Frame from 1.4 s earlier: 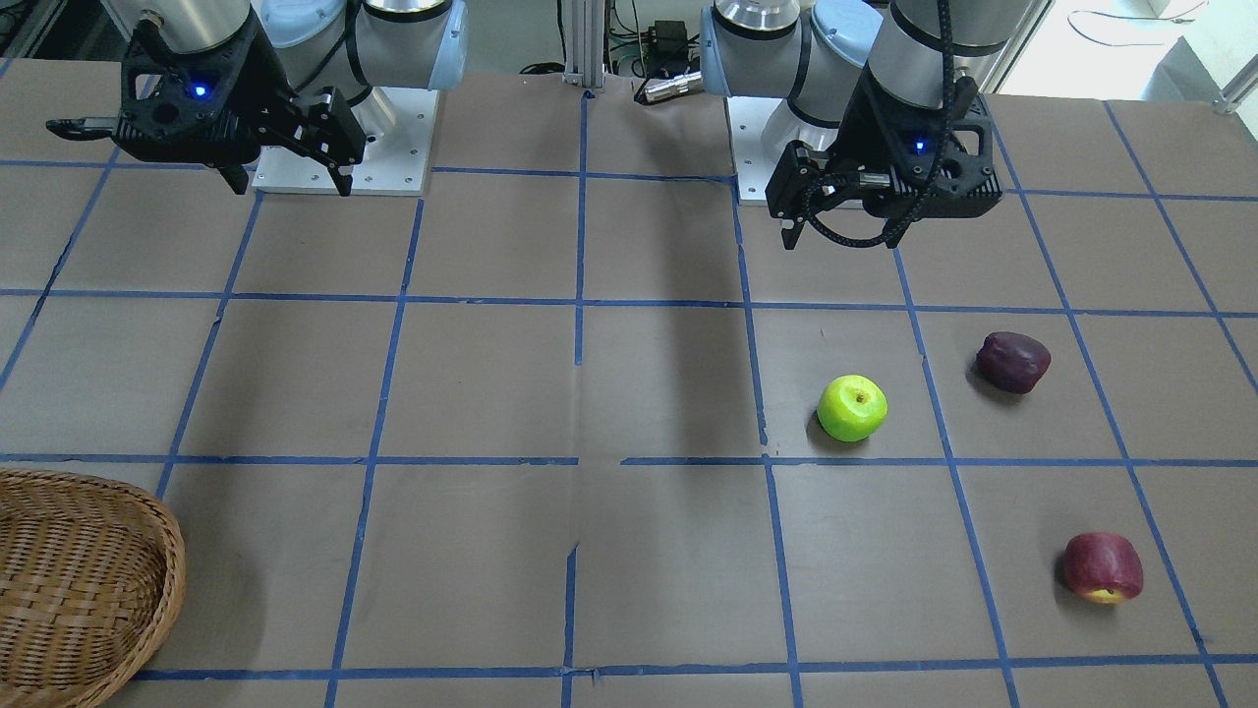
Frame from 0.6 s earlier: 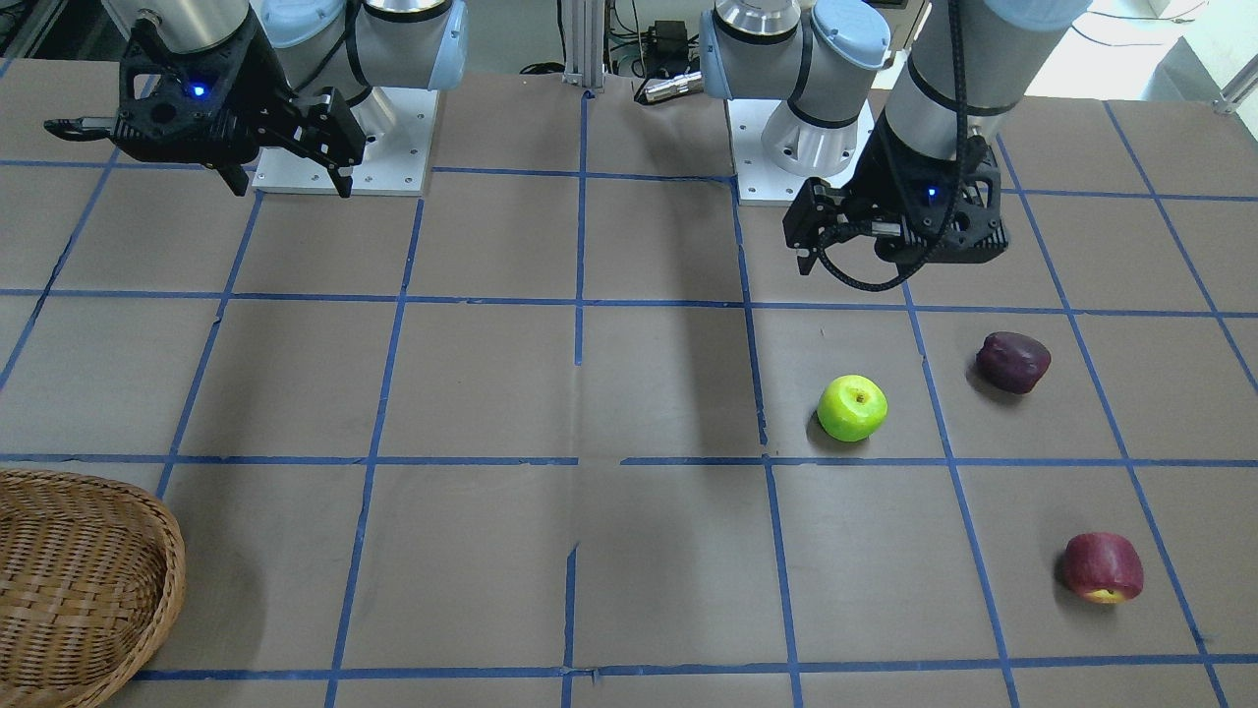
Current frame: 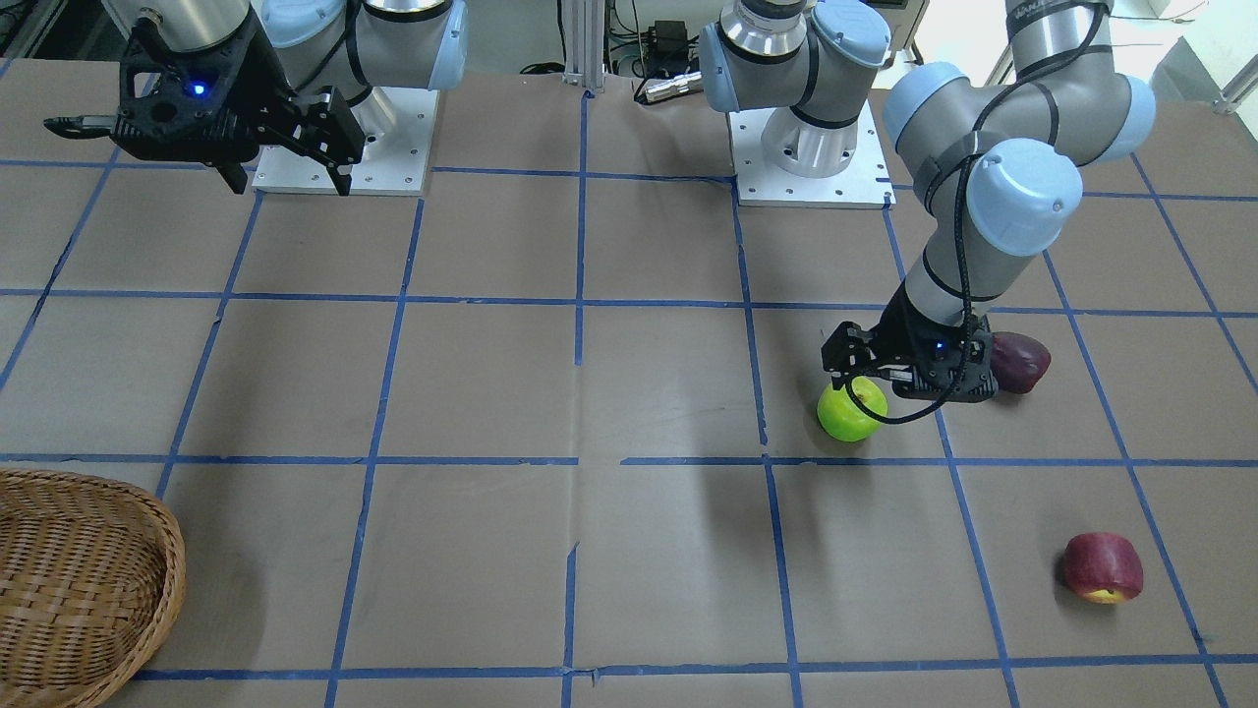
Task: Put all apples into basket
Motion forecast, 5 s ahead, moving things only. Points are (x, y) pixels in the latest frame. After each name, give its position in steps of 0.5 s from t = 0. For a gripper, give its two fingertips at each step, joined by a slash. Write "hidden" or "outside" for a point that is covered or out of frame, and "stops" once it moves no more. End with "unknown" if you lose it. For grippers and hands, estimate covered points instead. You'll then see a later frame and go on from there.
green apple: (851, 407) (843, 413) (834, 418) (811, 422) (732, 420) (652, 417) (584, 415) stops
robot's left gripper: (909, 387)/(835, 382) (878, 407)/(813, 402) (867, 410)/(809, 406) (814, 418)/(756, 421) (638, 405)/(577, 413) (625, 417)/(557, 431) (785, 420)/(712, 431) (953, 373)/(877, 373) (1051, 332)/(987, 351) (1063, 336)/(1012, 365) (1039, 337)/(991, 366)
robot's right gripper: (344, 191)/(248, 189) (343, 192)/(247, 190) (342, 192)/(247, 189) (342, 195)/(246, 192) (343, 199)/(247, 198) (348, 224)/(254, 224) (383, 312)/(292, 315) (503, 354)/(420, 352) (587, 366)/(513, 362) (618, 373)/(547, 372) (623, 396)/(554, 396)

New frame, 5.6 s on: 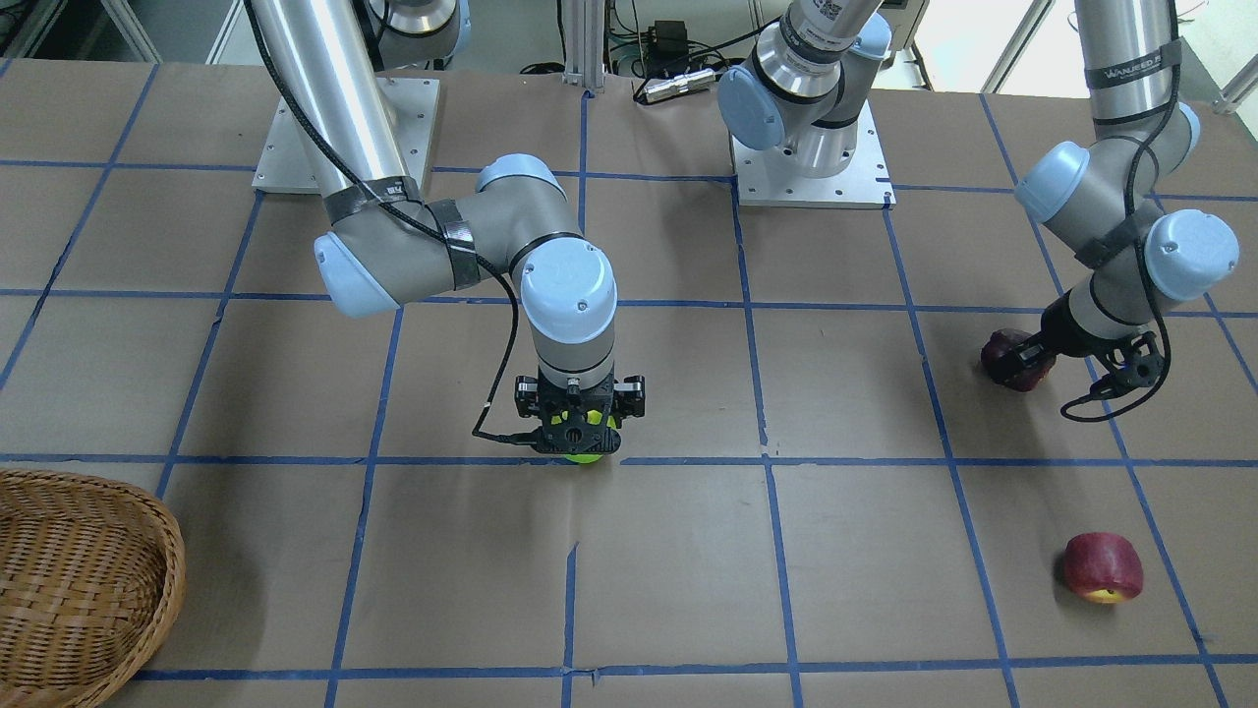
green apple: (582, 431) (378, 474) (175, 517) (71, 539) hidden hidden hidden hidden hidden hidden hidden
dark purple apple: (1016, 360) (982, 378) (947, 396) (875, 411) (762, 424) (649, 437) (584, 443) stops
robot's left gripper: (1041, 352)/(991, 378) (1047, 373)/(999, 387) (1011, 408)/(955, 413) (860, 413)/(807, 431) (666, 411)/(615, 434) (624, 419)/(570, 439) (649, 434)/(582, 450) (813, 490)/(740, 494) (1033, 525)/(955, 515) (1135, 552)/(1055, 531) (1133, 564)/(1060, 539)
robot's right gripper: (613, 418)/(550, 417) (549, 450)/(478, 444) (291, 509)/(205, 499) (42, 534)/outside outside outside (166, 513)/(59, 515) (401, 461)/(309, 478) (562, 397)/(485, 429) (605, 384)/(540, 419) (617, 393)/(557, 428)

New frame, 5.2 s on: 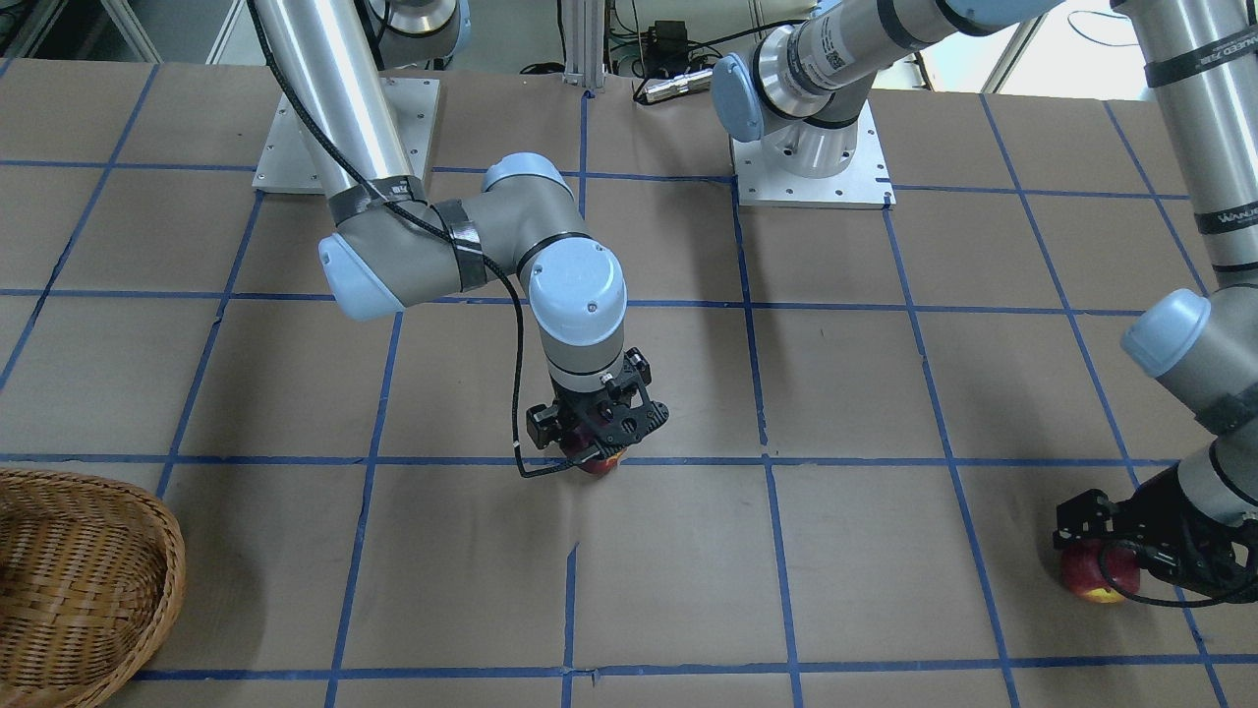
dark purple apple: (592, 441) (469, 468) (346, 496) (231, 523) (143, 549) (54, 576) (35, 585) (46, 587) stops
red apple: (1099, 568) (1106, 571) (1113, 574) (1088, 565) (941, 513) (795, 460) (700, 447) (627, 450) (568, 452) stops
robot's left gripper: (1128, 569)/(1056, 544) (1135, 581)/(1062, 558) (1152, 597)/(1077, 574) (1131, 590)/(1069, 570) (1047, 542)/(987, 530) (854, 474)/(794, 479) (645, 430)/(583, 441) (608, 437)/(544, 451) (657, 409)/(585, 423) (761, 314)/(681, 322) (834, 254)/(747, 259)
robot's right gripper: (620, 400)/(561, 435) (618, 427)/(569, 457) (538, 457)/(477, 481) (232, 509)/(149, 513) (41, 540)/outside (41, 569)/outside (36, 577)/outside (87, 552)/outside (197, 541)/(99, 542) (381, 518)/(289, 519) (539, 479)/(459, 466)

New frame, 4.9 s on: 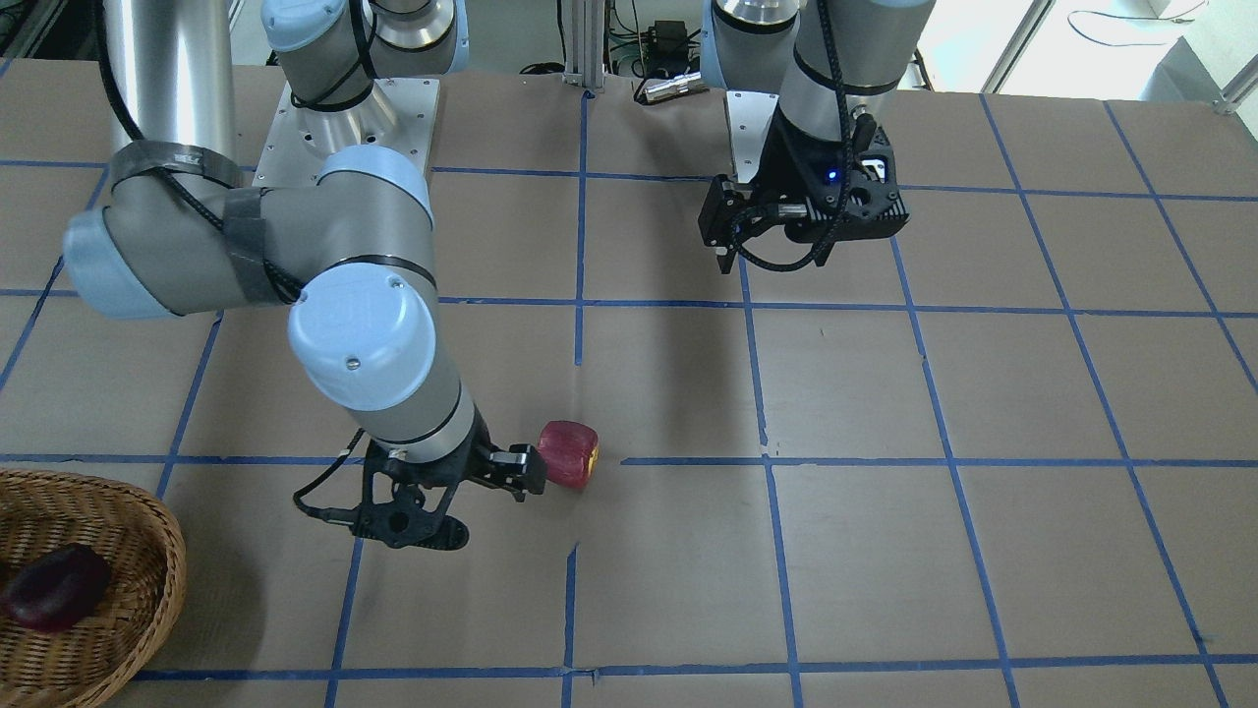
red apple: (568, 452) (566, 456) (565, 458) (564, 460) (557, 469) (549, 478) (353, 551) (235, 586) (176, 592) (117, 598) (102, 609)
robot's left gripper: (813, 261)/(727, 267) (876, 237)/(786, 243) (890, 240)/(798, 251) (895, 249)/(802, 259) stops
robot's right gripper: (516, 489)/(433, 477) (570, 455)/(496, 440) (591, 452)/(522, 436) (599, 451)/(533, 433) (597, 450)/(537, 429) (573, 466)/(525, 449) (418, 545)/(362, 525) (196, 575)/(132, 559) (128, 582)/(56, 571) (116, 582)/(45, 571) (121, 582)/(23, 566)

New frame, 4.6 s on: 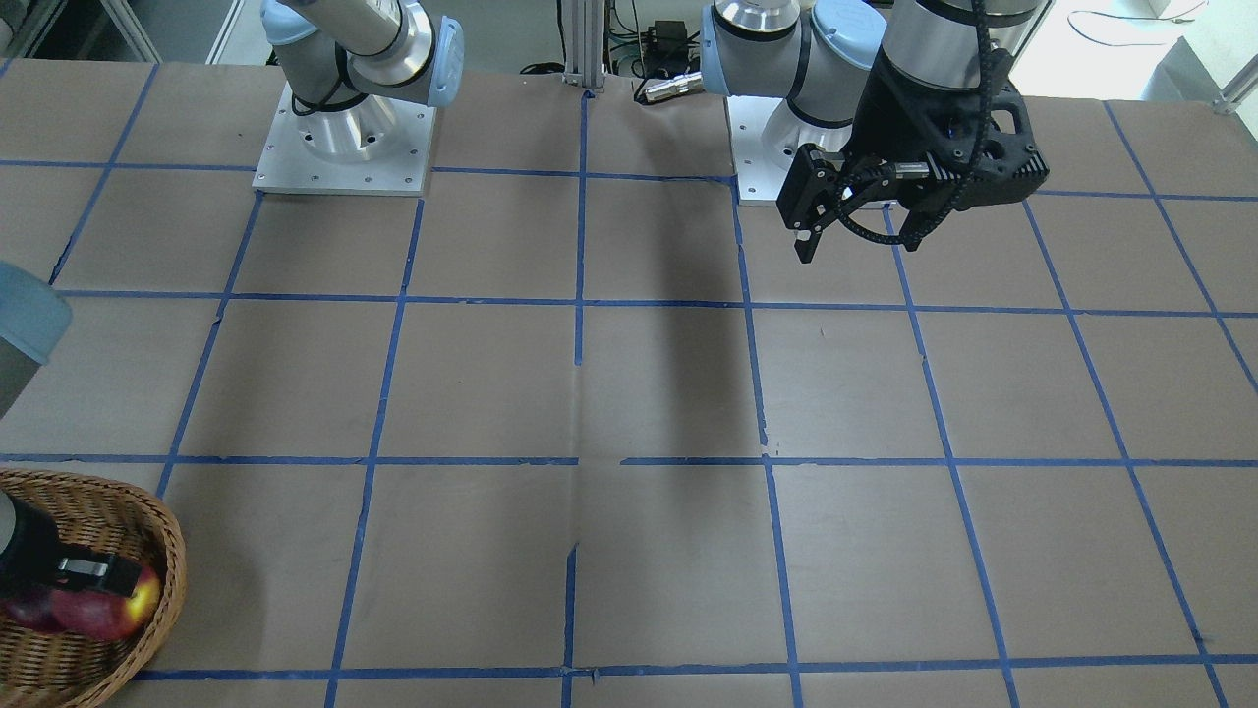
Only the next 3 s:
red apple: (104, 600) (101, 611) (99, 622) stops
robot's right gripper: (120, 582)/(44, 569) (116, 581)/(17, 564) (133, 470)/(26, 454) (245, 308)/(132, 300) (341, 230)/(240, 225) (328, 232)/(227, 226) (339, 219)/(241, 215)

